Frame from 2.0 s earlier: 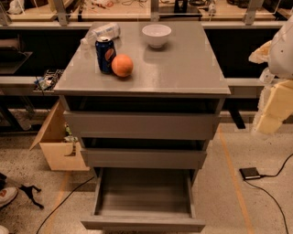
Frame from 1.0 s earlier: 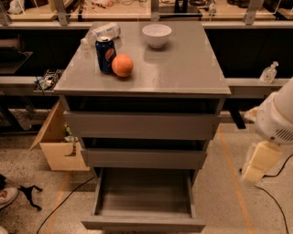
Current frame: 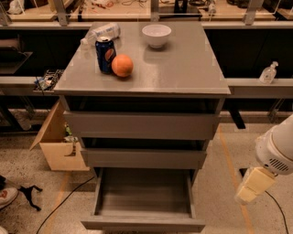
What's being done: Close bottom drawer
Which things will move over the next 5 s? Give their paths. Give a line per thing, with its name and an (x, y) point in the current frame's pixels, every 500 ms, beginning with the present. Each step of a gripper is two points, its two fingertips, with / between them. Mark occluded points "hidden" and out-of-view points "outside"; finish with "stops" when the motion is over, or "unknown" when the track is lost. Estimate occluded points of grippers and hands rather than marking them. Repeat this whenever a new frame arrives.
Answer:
robot gripper with yellow fingers: (240, 201)/(255, 142) (231, 209)/(246, 163) (216, 223)/(230, 194) (203, 232)/(214, 225) outside outside outside outside outside outside outside

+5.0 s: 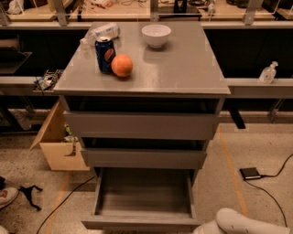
gray drawer: (144, 199) (144, 199) (144, 199) (144, 199) (144, 198) (144, 194) (144, 190) (144, 190) (144, 190) (144, 188) (144, 184)
robot gripper with yellow fingers: outside (178, 232)/(179, 232) (177, 232)/(178, 232) (176, 232)/(177, 232) (175, 232)/(174, 231) (175, 232)/(173, 228) (174, 228)/(172, 223) (174, 228)/(171, 223) (174, 223)/(171, 218) (173, 215)/(172, 210) (172, 207)/(173, 202)

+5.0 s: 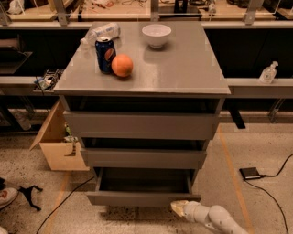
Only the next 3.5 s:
gray drawer: (144, 184) (144, 181) (144, 178) (144, 176) (144, 173) stops
robot gripper with yellow fingers: (172, 207)/(173, 202) (170, 200)/(171, 196) (168, 194)/(169, 190) (165, 189)/(167, 185) (162, 185)/(163, 181) (162, 187)/(163, 183) (165, 194)/(166, 190) (172, 204)/(172, 200)

